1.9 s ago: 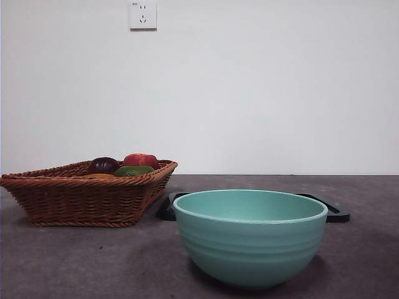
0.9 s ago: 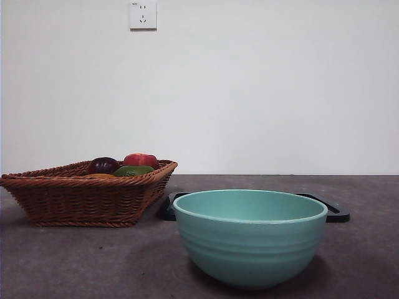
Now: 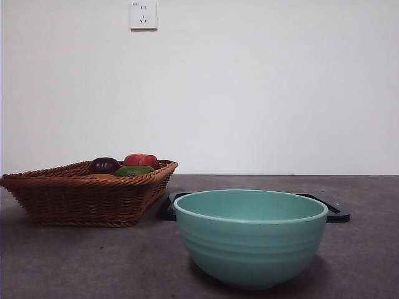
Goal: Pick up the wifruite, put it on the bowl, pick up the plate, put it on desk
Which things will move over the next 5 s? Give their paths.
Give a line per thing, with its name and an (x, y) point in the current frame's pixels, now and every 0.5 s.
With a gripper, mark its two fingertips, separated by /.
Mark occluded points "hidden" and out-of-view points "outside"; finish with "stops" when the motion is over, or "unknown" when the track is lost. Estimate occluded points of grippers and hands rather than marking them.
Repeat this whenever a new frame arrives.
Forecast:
brown kiwi fruit: (100, 188) (100, 188) (100, 188) (100, 188) (100, 188) (100, 188) (99, 188) (99, 173) (98, 87) (190, 97) (240, 177)
left gripper: outside outside outside outside outside (52, 134)/(106, 130) (76, 182)/(119, 184) (85, 173)/(118, 179) (73, 83)/(126, 93) (158, 101)/(226, 102) (209, 181)/(279, 183)

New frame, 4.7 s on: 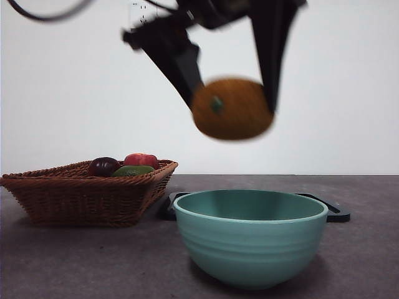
brown kiwi fruit: (233, 109) (244, 218) (241, 231) (248, 239) (248, 239) (248, 239) (248, 239) (248, 239) (255, 236) (257, 203) (244, 181)
teal bowl: (251, 237) (251, 237) (251, 237) (251, 237) (251, 237) (251, 237) (251, 237) (251, 237) (259, 235) (261, 203) (244, 181)
left gripper: (199, 116)/(272, 113) (215, 220)/(284, 224) (211, 232)/(281, 235) (206, 227)/(309, 226) outside outside outside outside outside outside outside
right gripper: outside outside outside outside outside outside outside (311, 199)/(377, 218) (304, 230)/(341, 237) (298, 194)/(305, 195) (275, 171)/(281, 172)

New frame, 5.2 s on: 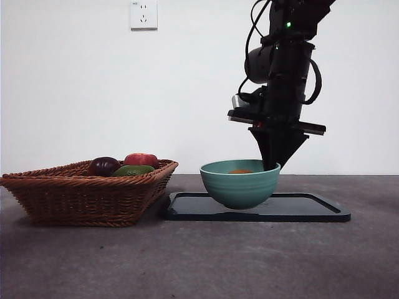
left gripper: outside outside outside outside outside outside outside (196, 77)/(262, 58) (212, 143)/(268, 141) (216, 158)/(272, 155) (218, 188)/(265, 186)
right gripper: (269, 176)/(274, 176) (263, 179)/(287, 183) (277, 69)/(328, 76) outside outside outside outside outside outside outside outside

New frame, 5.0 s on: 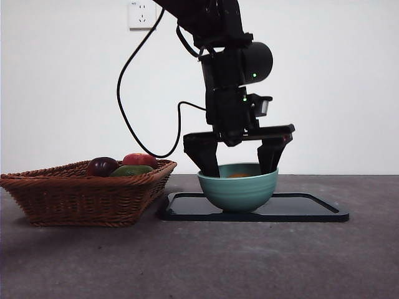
brown kiwi fruit: (239, 188) (243, 144) (190, 50) (97, 58) (93, 146) (102, 184) (103, 187) stops
left gripper: (218, 190)/(265, 188) (226, 146)/(263, 147) (171, 50)/(209, 51) (75, 58)/(120, 62) (73, 145)/(114, 149) (78, 134)/(123, 128) (68, 40)/(124, 19) outside outside outside outside
right gripper: outside outside outside outside outside outside outside outside outside (250, 93)/(317, 112) (253, 159)/(311, 171)

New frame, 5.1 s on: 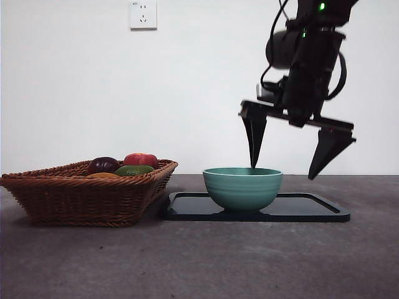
teal bowl: (243, 189) (244, 188) (249, 156) (261, 148) (261, 180) (256, 224) (256, 235) stops
right gripper: (253, 169)/(310, 179) (274, 189)/(281, 193) (280, 154)/(286, 156) (297, 140)/(304, 142) (300, 172)/(307, 173) (297, 218)/(305, 219) (274, 211)/(326, 221) (302, 88)/(373, 121) outside outside outside

